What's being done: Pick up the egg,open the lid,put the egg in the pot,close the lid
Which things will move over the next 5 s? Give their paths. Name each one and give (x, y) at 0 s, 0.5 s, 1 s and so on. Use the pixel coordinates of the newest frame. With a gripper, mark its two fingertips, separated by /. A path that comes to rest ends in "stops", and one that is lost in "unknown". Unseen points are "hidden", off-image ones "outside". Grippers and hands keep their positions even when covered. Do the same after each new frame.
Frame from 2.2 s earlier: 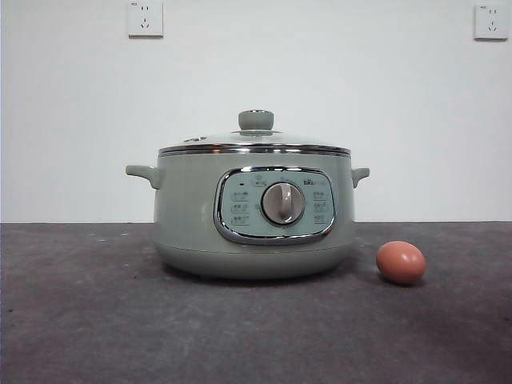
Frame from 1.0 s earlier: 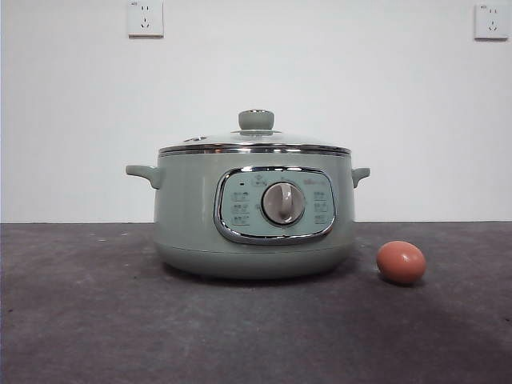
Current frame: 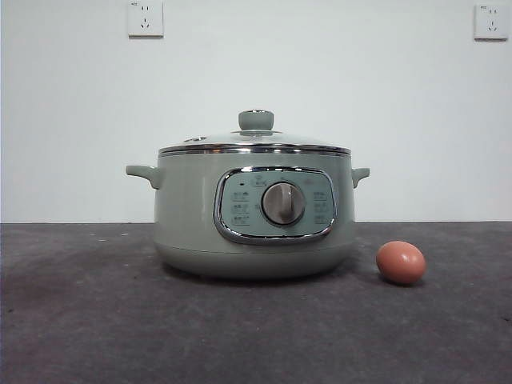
glass pot lid: (254, 138) (254, 138) (254, 138) (254, 138) (254, 138) (254, 138) (254, 138) (255, 138) (250, 108) (246, 87) hidden
left gripper: outside outside outside outside (184, 22)/(230, 0) (212, 78)/(257, 60) (235, 125)/(279, 114) (241, 130)/(274, 125) (234, 94)/(266, 89) (228, 69)/(262, 63) outside

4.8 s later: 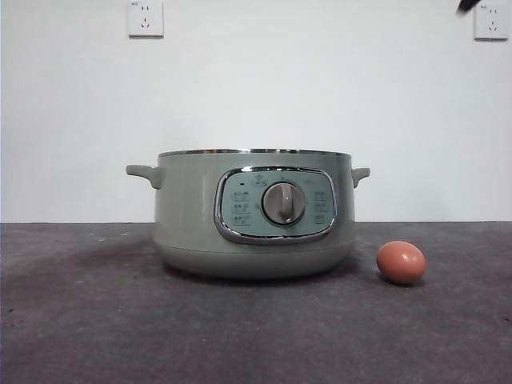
glass pot lid: hidden hidden hidden hidden hidden hidden hidden hidden hidden (104, 0) (167, 25)
brown egg: (401, 262) (401, 262) (401, 262) (406, 262) (425, 156) (306, 87) hidden hidden hidden hidden hidden
right gripper: (398, 0)/(459, 13) (373, 182)/(442, 202) (362, 248)/(432, 258) (383, 266)/(427, 263) (401, 158)/(446, 157) (286, 86)/(322, 93) (257, 165)/(290, 172) (251, 203)/(292, 212) (245, 117)/(290, 128) outside outside

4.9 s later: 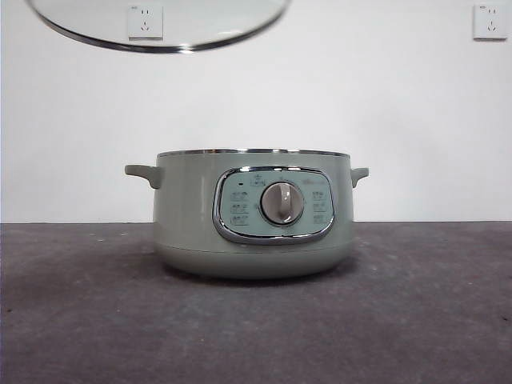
glass pot lid: (158, 14) (203, 68) (237, 111) (249, 127) (252, 136) stops
left gripper: outside outside (221, 94)/(254, 87) (234, 111)/(266, 105) (238, 126)/(270, 121) (239, 130)/(271, 126) (216, 70)/(253, 55) outside outside outside outside

